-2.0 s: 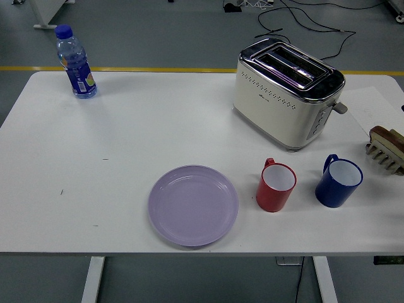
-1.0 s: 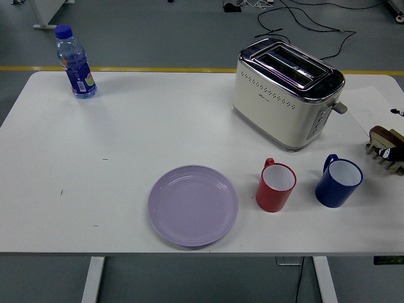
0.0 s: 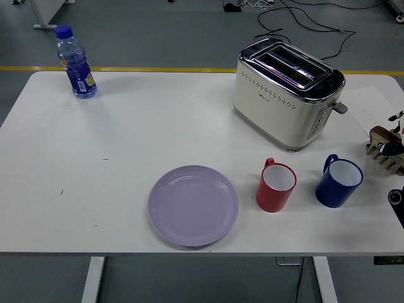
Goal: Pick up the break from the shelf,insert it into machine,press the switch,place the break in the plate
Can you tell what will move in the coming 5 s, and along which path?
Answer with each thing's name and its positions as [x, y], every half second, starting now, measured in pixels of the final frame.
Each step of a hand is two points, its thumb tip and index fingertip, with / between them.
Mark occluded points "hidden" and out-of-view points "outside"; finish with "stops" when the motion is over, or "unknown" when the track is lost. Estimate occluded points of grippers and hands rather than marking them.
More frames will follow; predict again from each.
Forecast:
slice of bread: [387, 145] [388, 142] [391, 133] [402, 102] [388, 39] [343, 18] [309, 25] [294, 39] [292, 44] [294, 49] [298, 55]
right robot hand: [379, 145]/[389, 119] [388, 139]/[393, 122] [397, 124]/[401, 115] outside [402, 11]/[403, 6] [357, 3]/[361, 1] [316, 7]/[323, 4] [298, 18]/[305, 12] [296, 25]/[302, 16] [298, 31]/[302, 21] [301, 39]/[304, 27]

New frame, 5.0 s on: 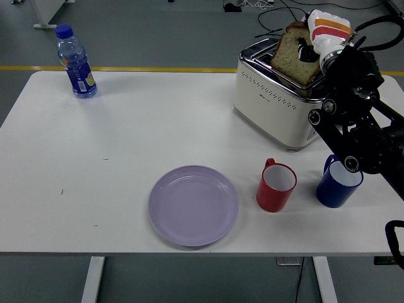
slice of bread: [298, 55] [287, 56] [284, 68] [284, 68] [284, 68] [284, 68] [284, 68] [284, 68] [284, 69] [282, 73] [281, 78]
gray toaster lever: [340, 108] [340, 108] [340, 109] [340, 109] [340, 109] [340, 109] [340, 109] [340, 109] [339, 110] [337, 113] [334, 118]
right robot hand: [301, 39]/[304, 27] [292, 50]/[292, 13] [289, 48]/[297, 0] [314, 1]/[338, 0] [356, 34]/[361, 26] [370, 72]/[374, 60] [355, 103]/[355, 95] [343, 111]/[343, 105] [340, 114]/[339, 110] [338, 117]/[337, 114] [335, 122]/[334, 119]

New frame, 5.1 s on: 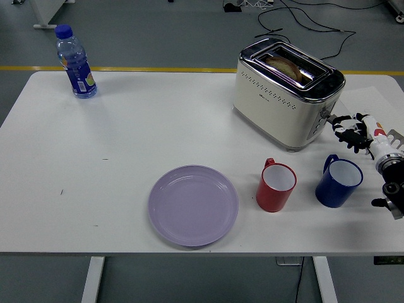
slice of bread: [280, 80] [280, 80] [282, 72] [283, 66] stops
gray toaster lever: [333, 119] [333, 119] [337, 112] [340, 108] stops
right robot hand: [335, 123]/[333, 120] [339, 125]/[339, 121] [356, 116]/[358, 112] [369, 99]/[381, 90] [354, 65]/[373, 46] [320, 50]/[337, 21] [283, 53]/[295, 16] [271, 61]/[280, 24] [280, 62]/[287, 30] [283, 59]/[290, 34] [283, 60]/[289, 41]

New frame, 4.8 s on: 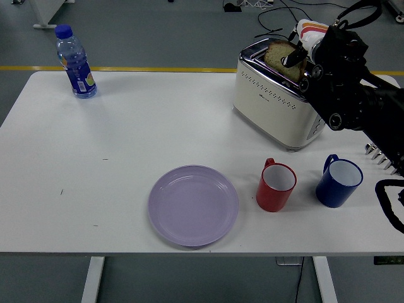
slice of bread: [283, 66] [283, 66] [282, 66] [280, 65] [272, 57] [275, 40] [276, 23] [266, 20] [241, 57] [210, 125] [191, 186]
right robot hand: [282, 59]/[288, 40] [283, 61]/[290, 42] [281, 60]/[288, 44] [279, 56]/[282, 42] [266, 45]/[267, 33] [271, 24]/[274, 14] [278, 6]/[282, 1] [274, 1]/[280, 0] [251, 32]/[257, 26] [219, 103]/[225, 87] [198, 164]/[203, 151]

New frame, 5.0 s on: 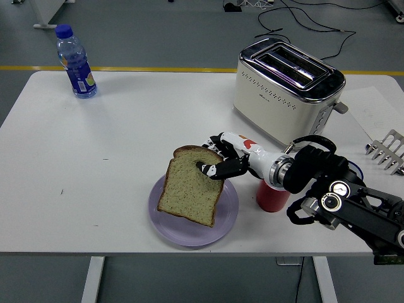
slice of bread: [191, 186] [184, 196] [183, 201] stops
right robot hand: [198, 164]/[203, 151] [190, 174]/[195, 160] [190, 180]/[196, 167] [187, 183]/[190, 167] [187, 182]/[184, 162] [185, 164]/[181, 138] [205, 77]/[190, 48] outside outside outside outside

